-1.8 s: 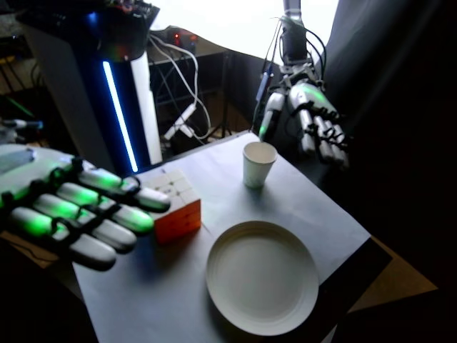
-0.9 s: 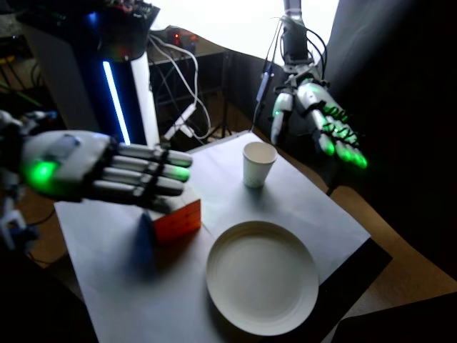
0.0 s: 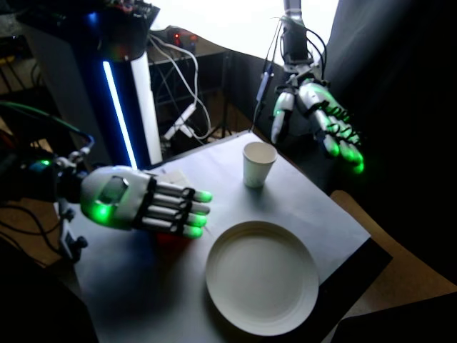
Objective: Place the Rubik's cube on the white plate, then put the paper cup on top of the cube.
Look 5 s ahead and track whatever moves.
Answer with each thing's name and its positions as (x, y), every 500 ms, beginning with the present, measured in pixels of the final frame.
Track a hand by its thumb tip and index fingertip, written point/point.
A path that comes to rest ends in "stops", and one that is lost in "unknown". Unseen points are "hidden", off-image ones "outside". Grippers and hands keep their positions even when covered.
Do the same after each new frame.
Rubik's cube: (171, 207) (170, 205) (178, 198) (199, 189) (237, 207) (266, 239) (274, 254) stops
left robot hand: (159, 187)/(211, 197) (158, 186)/(210, 196) (165, 176)/(217, 181) (187, 163)/(240, 157) (226, 178)/(286, 173) (253, 207)/(316, 213) (253, 217)/(327, 233) (240, 192)/(313, 217) (185, 176)/(250, 188) (135, 188)/(196, 194) (123, 197)/(183, 206)
right robot hand: (276, 144)/(336, 154) (276, 144)/(332, 156) (276, 145)/(331, 158) (276, 145)/(332, 159) (278, 147)/(334, 158) (282, 148)/(337, 159) (285, 150)/(339, 159) (283, 150)/(339, 158) (275, 140)/(335, 142) (256, 128)/(312, 134) (247, 129)/(291, 143)

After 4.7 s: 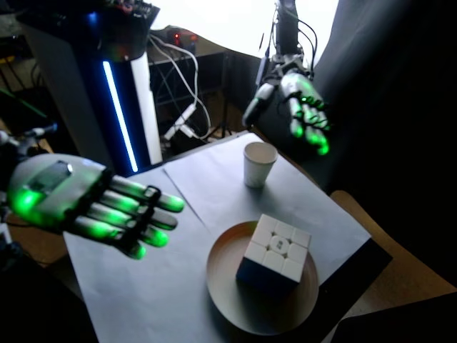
white paper cup: (258, 164) (260, 163) (262, 161) (271, 155) (288, 158) (290, 182) (294, 211) (295, 219) (295, 222) (286, 220) (285, 215)
left robot hand: (123, 197)/(183, 205) (124, 197)/(183, 206) (124, 198)/(183, 207) (126, 198)/(185, 206) (128, 199)/(187, 207) (132, 200)/(191, 208) (134, 200)/(192, 208) stops
right robot hand: (246, 124)/(298, 136) (248, 132)/(286, 147) (250, 140)/(275, 158) (256, 140)/(274, 155) (271, 143)/(294, 153) (269, 163)/(297, 182) (275, 190)/(305, 220) (276, 199)/(306, 232) (275, 202)/(304, 237) (268, 200)/(295, 235) (261, 198)/(303, 246)

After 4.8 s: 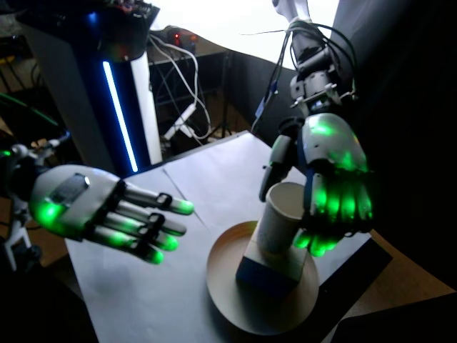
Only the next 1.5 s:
left robot hand: (136, 202)/(193, 209) (135, 203)/(192, 212) (134, 204)/(191, 214) (116, 184)/(174, 193)
right robot hand: (262, 199)/(298, 244) (261, 197)/(310, 250) (243, 174)/(311, 232) (262, 134)/(328, 153)

